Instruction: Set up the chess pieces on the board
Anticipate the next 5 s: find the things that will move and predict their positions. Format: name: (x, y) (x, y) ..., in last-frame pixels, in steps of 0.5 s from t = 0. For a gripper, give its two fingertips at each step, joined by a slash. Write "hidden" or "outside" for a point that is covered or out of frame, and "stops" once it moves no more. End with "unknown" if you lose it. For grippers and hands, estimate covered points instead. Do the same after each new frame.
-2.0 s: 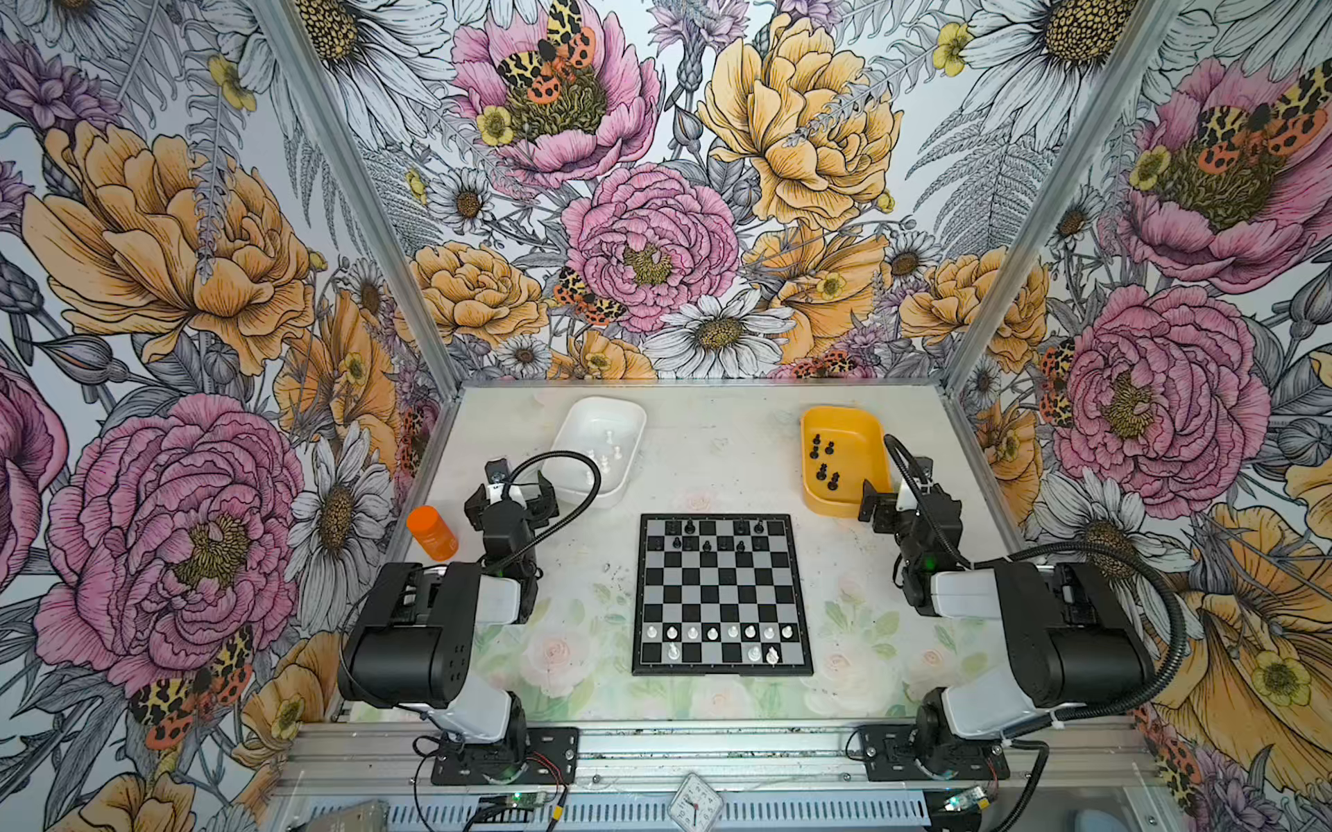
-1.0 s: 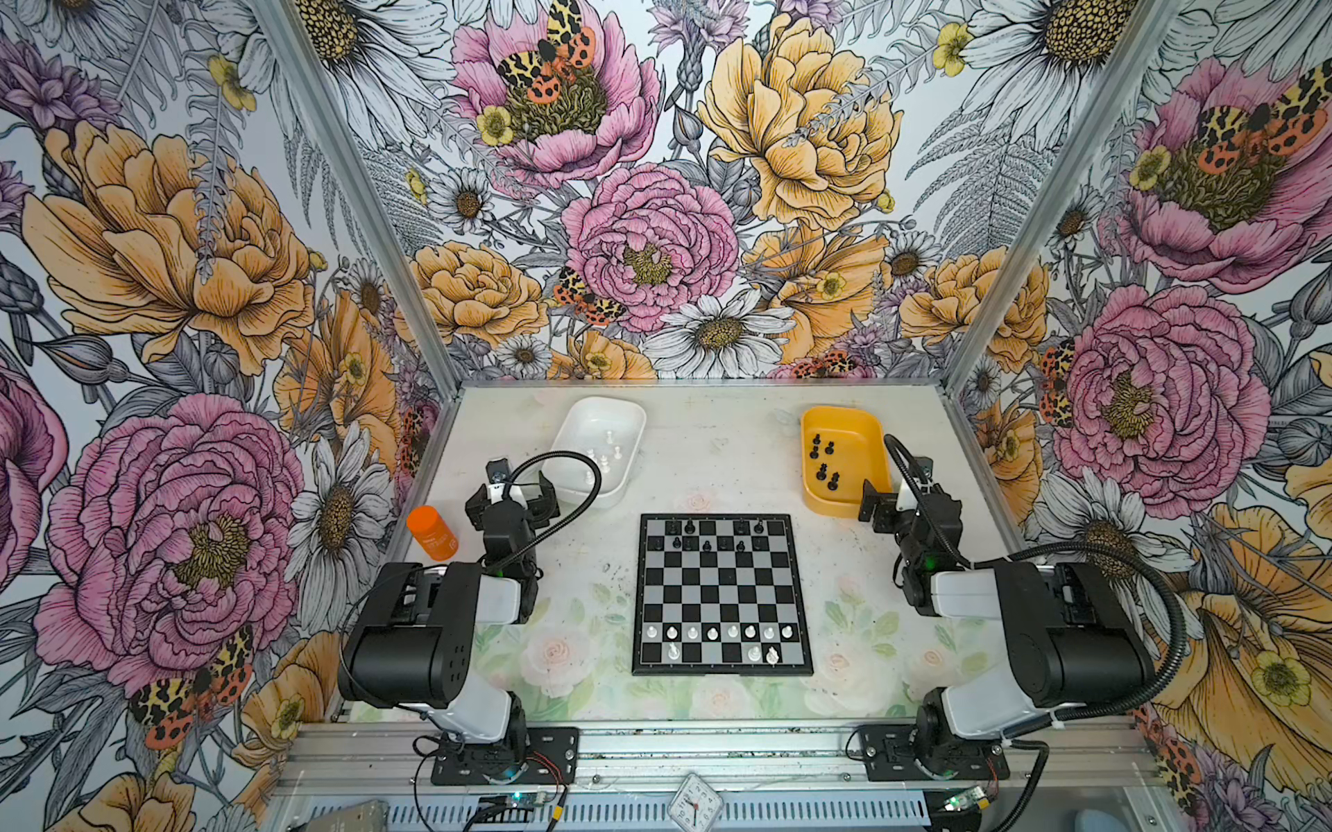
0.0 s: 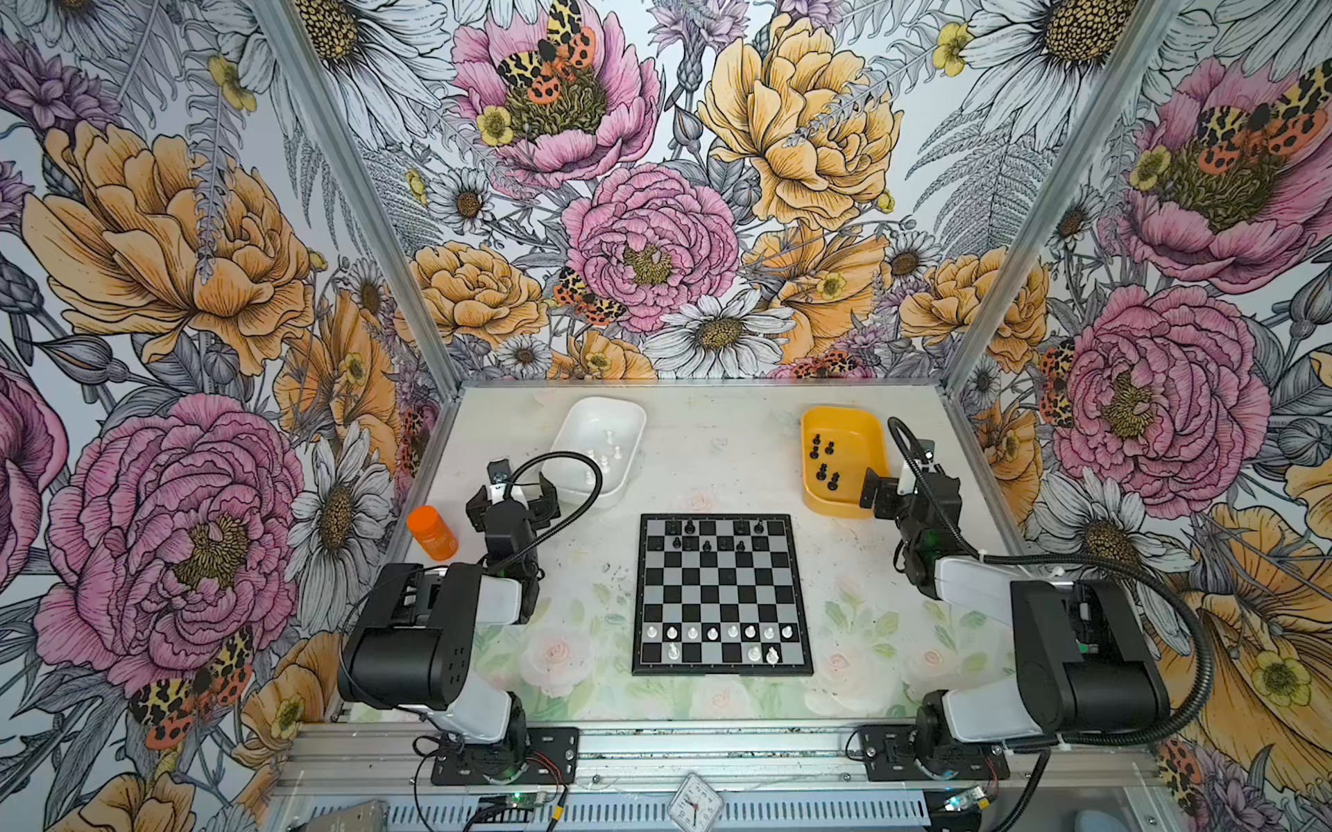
robot's left gripper: (489, 487)/(542, 476) (491, 487)/(544, 476) (489, 452)/(545, 443) (486, 438)/(540, 420) (522, 499)/(547, 474) (540, 516)/(558, 490) (545, 507)/(561, 483) (550, 502)/(565, 479) (559, 495)/(568, 480) (562, 492)/(567, 483) (560, 500)/(565, 492)
robot's right gripper: (869, 472)/(922, 478) (897, 446)/(953, 465) (891, 458)/(948, 474) (879, 455)/(937, 468) (853, 460)/(909, 471) stops

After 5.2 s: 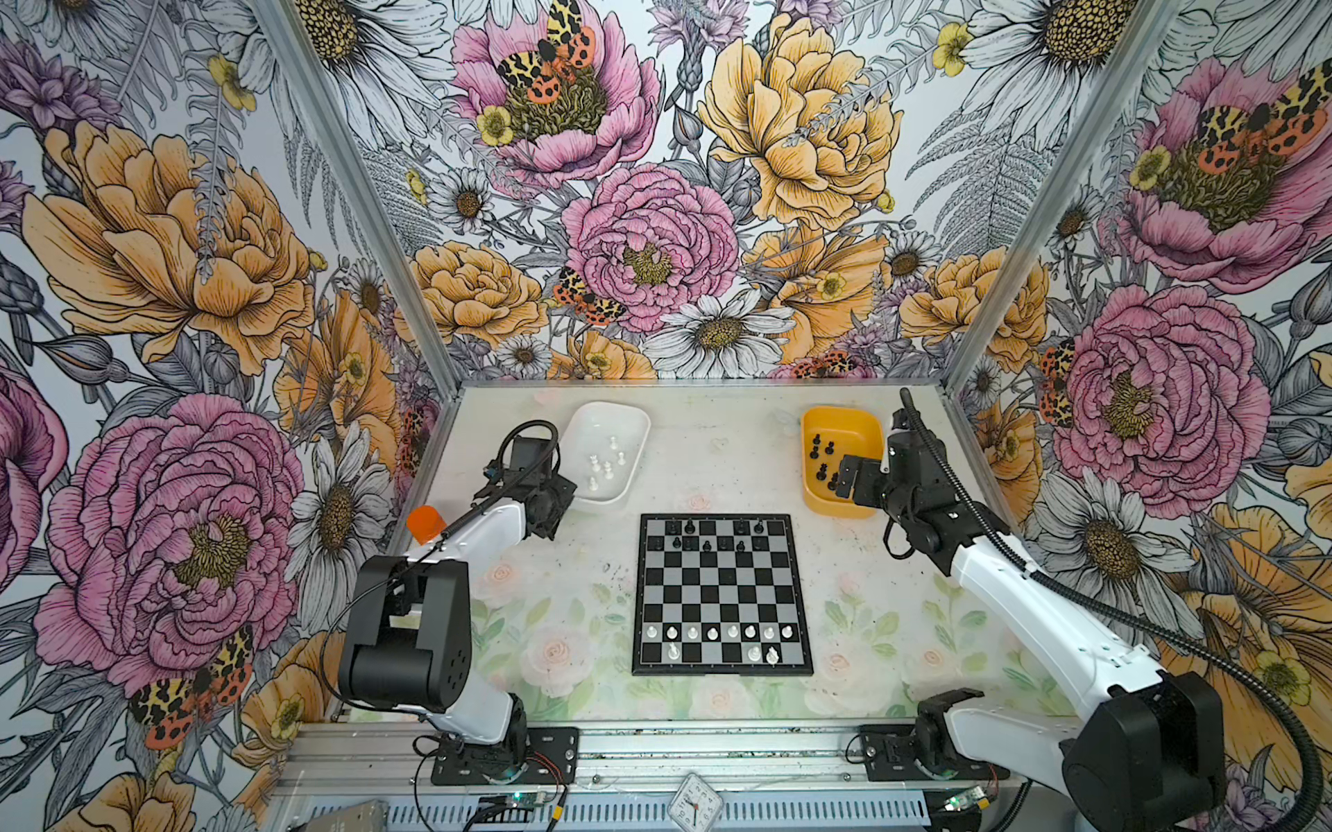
white plastic tray: (602, 453) (602, 453) (602, 454) (609, 459) (617, 468) (612, 480) (601, 493) (593, 503) stops
white chess piece: (595, 460) (595, 460) (596, 460) (603, 464) (610, 475) (604, 487) (596, 500) (589, 510) stops
white chess piece: (608, 468) (608, 468) (608, 469) (615, 475) (621, 488) (615, 501) (606, 514) (602, 524) stops
robot's left gripper: (558, 505)/(564, 496) (559, 509)/(568, 495) (564, 506)/(572, 494) (566, 500)/(570, 493) (567, 501)/(569, 497) (559, 514)/(561, 510) (550, 536)/(552, 531) (538, 552)/(546, 538) (522, 555)/(534, 533) (534, 482)/(549, 461) (583, 463)/(599, 447)
robot's right gripper: (842, 465)/(899, 474) (840, 468)/(896, 476) (840, 469)/(897, 475) (840, 470)/(897, 476) (840, 470)/(897, 476) (839, 470)/(896, 475) (837, 470)/(894, 475) (830, 469)/(886, 473) (827, 466)/(883, 469) (818, 461)/(874, 464) (812, 458)/(868, 462)

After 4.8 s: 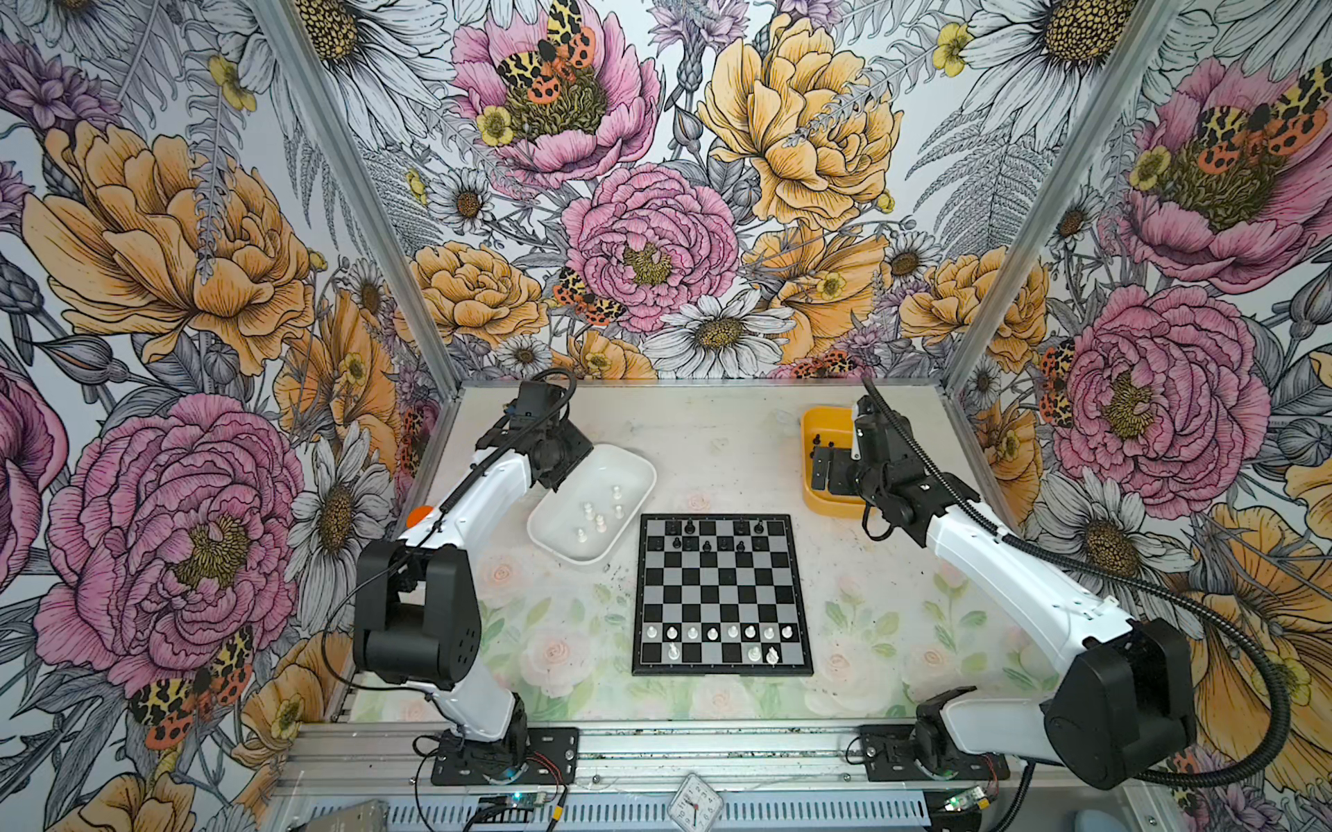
robot's left gripper: (568, 464)/(584, 446) (592, 467)/(609, 455) (582, 486)/(600, 476) (580, 498)/(597, 489) (582, 507)/(596, 500) (582, 515)/(596, 508) (583, 513)/(592, 509) (585, 509)/(590, 507) (583, 493)/(588, 491) (614, 470)/(619, 467) (665, 465)/(671, 464)
robot's right gripper: (815, 460)/(871, 463) (803, 459)/(858, 463) (745, 480)/(798, 475) (736, 484)/(790, 478) (737, 484)/(790, 478) (739, 486)/(793, 481) (740, 485)/(794, 480) (741, 484)/(795, 479) (743, 487)/(797, 482) (755, 493)/(810, 488) (788, 509)/(846, 507)

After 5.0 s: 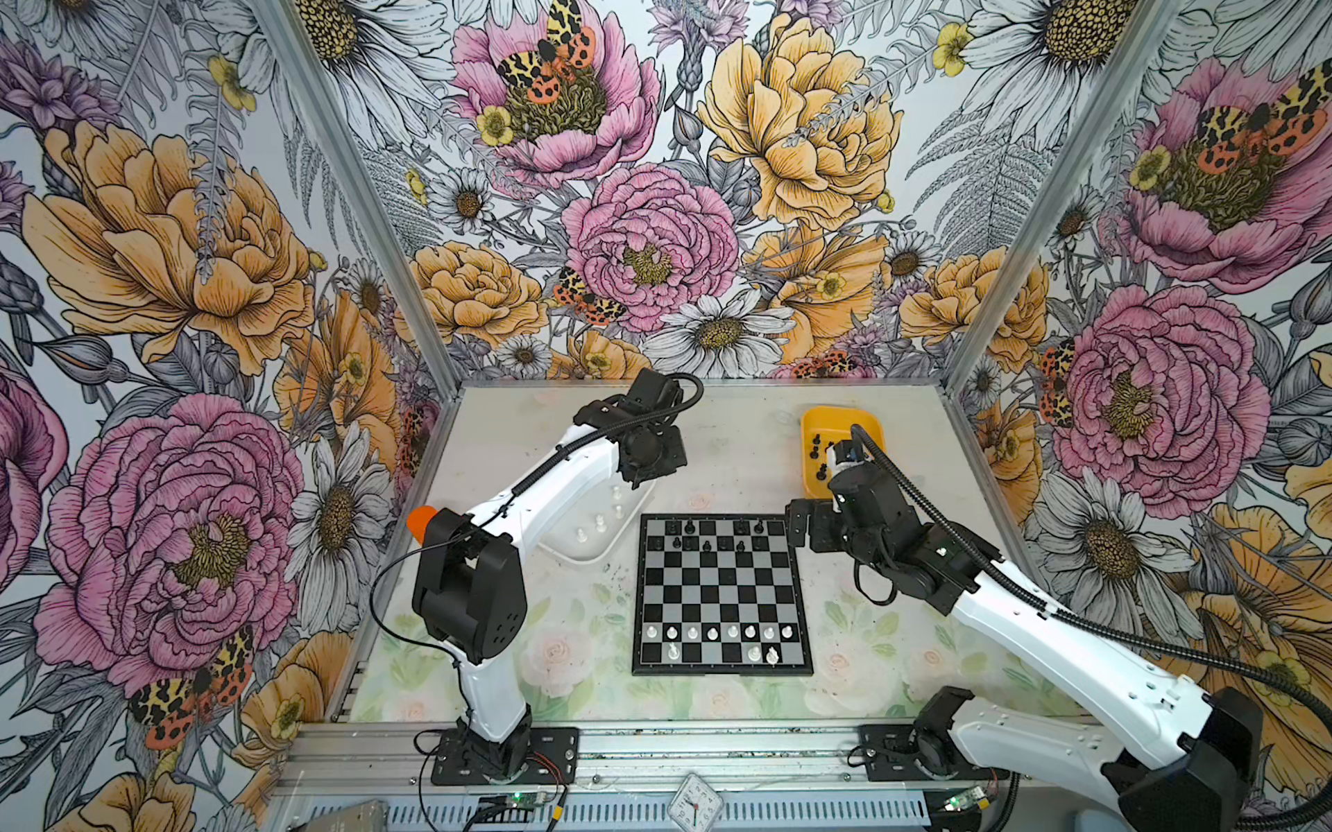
robot's left gripper: (666, 465)/(671, 464) (704, 496)/(709, 495) (713, 496)/(719, 495) (711, 504)/(717, 503) (707, 516)/(713, 515) (701, 524)/(707, 523) (707, 564)/(714, 564) (706, 626)/(713, 626) (705, 648)/(712, 648) (707, 651)/(715, 651) (706, 656)/(720, 656)
robot's right gripper: (788, 509)/(846, 507) (811, 522)/(870, 521) (822, 533)/(882, 532) (825, 536)/(884, 535) (824, 537)/(883, 536) (822, 538)/(881, 537) (826, 547)/(883, 545) (830, 562)/(886, 558) stops

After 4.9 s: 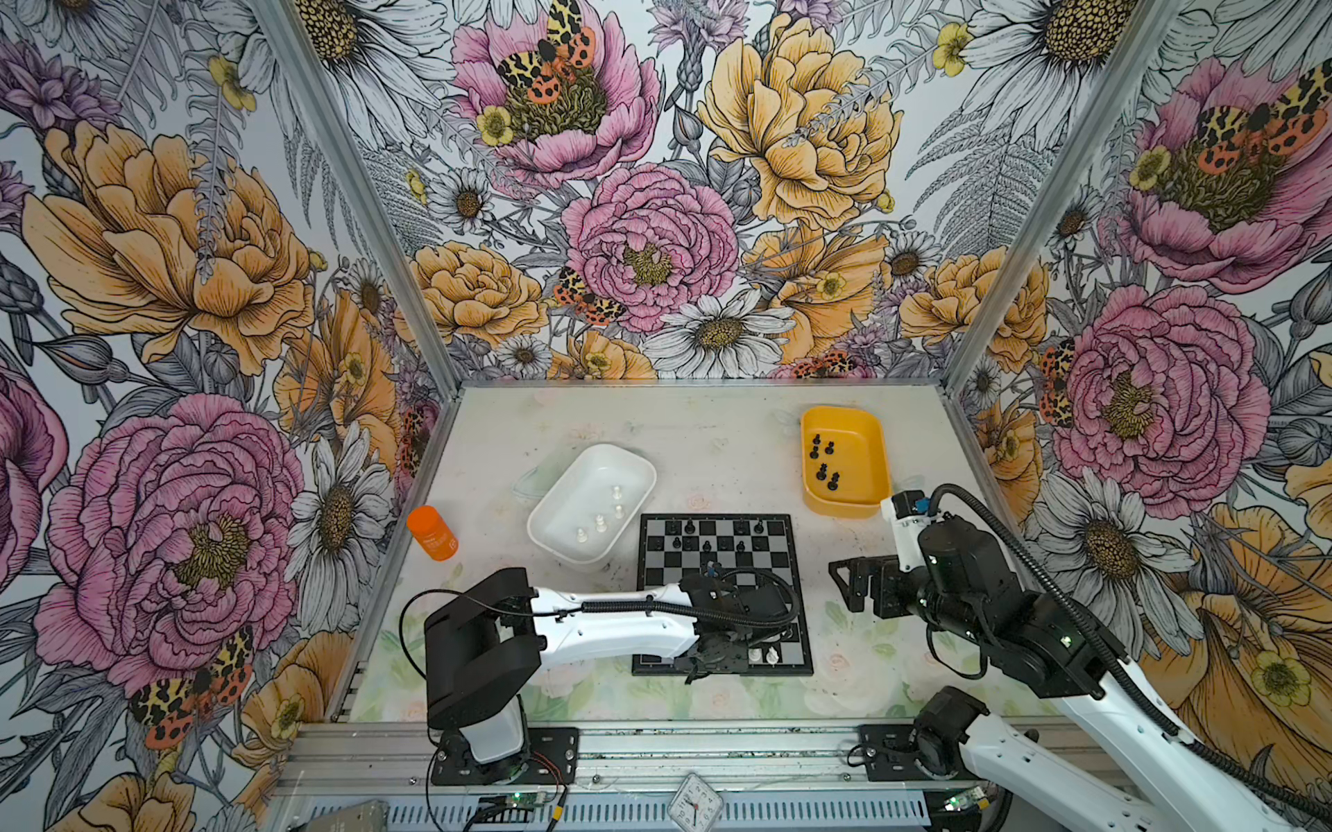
robot's left gripper: (708, 654)/(718, 654) (702, 651)/(724, 651) (674, 560)/(697, 554) (586, 499)/(605, 491) (591, 507)/(607, 502) (594, 516)/(610, 512) stops
robot's right gripper: (830, 568)/(886, 562) (829, 568)/(884, 563) (827, 565)/(884, 560) (787, 521)/(843, 517) (769, 506)/(825, 503) stops

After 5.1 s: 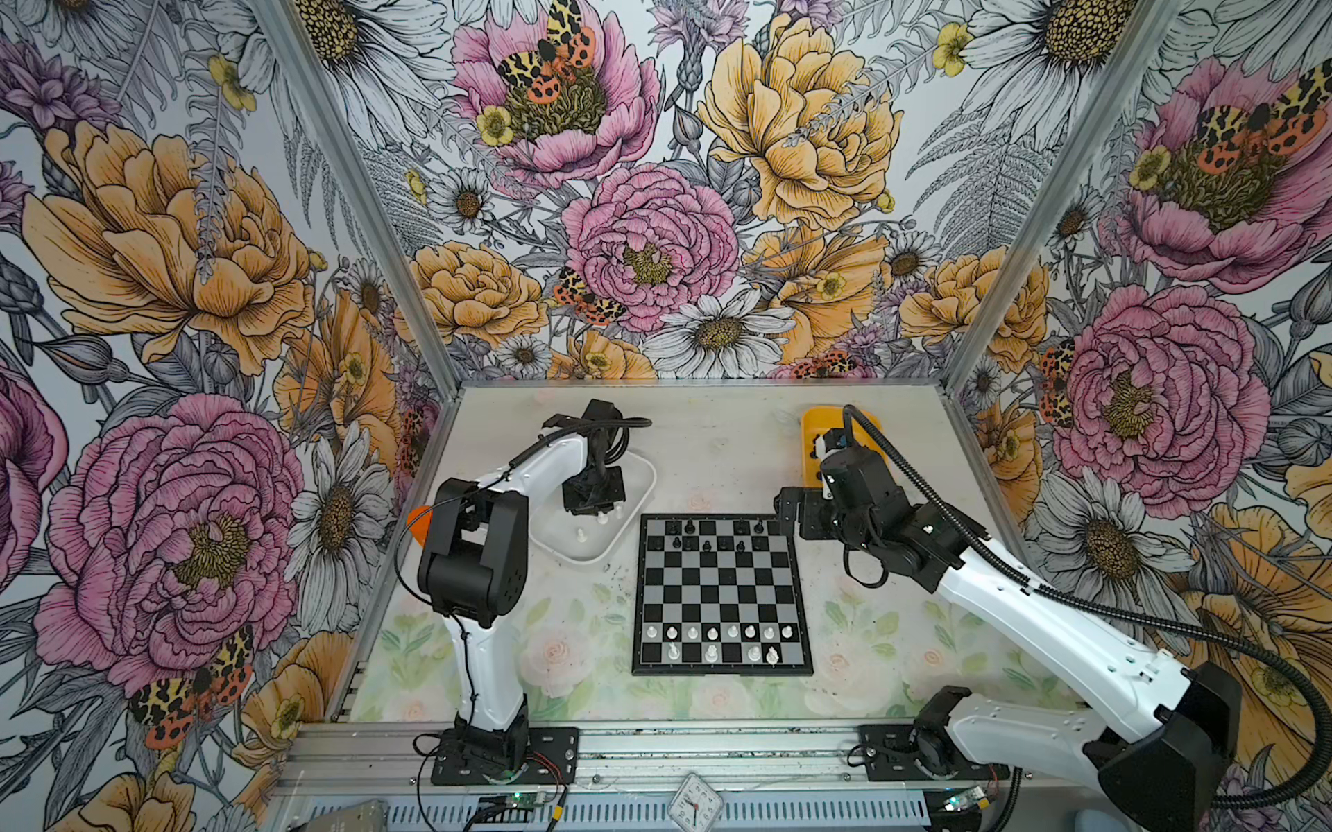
white chess piece: (599, 516) hidden hidden hidden hidden hidden hidden hidden (733, 649) stops
robot's left gripper: (600, 513)/(606, 512) (662, 512)/(669, 512) (712, 612)/(720, 612) (727, 639)/(734, 640) (737, 648)/(744, 649) (728, 652)/(735, 653) (729, 649)/(736, 650) (731, 643)/(748, 646) (726, 616)/(748, 617) (601, 505)/(624, 496) (584, 477)/(604, 470)
robot's right gripper: (776, 502)/(832, 503) (813, 528)/(871, 529) (855, 570)/(914, 570) (877, 587)/(938, 588) (880, 595)/(941, 596) (880, 594)/(941, 596) (881, 596)/(942, 598) (882, 596)/(943, 598) (882, 596)/(943, 598) (828, 553)/(888, 552) (742, 485)/(797, 481)

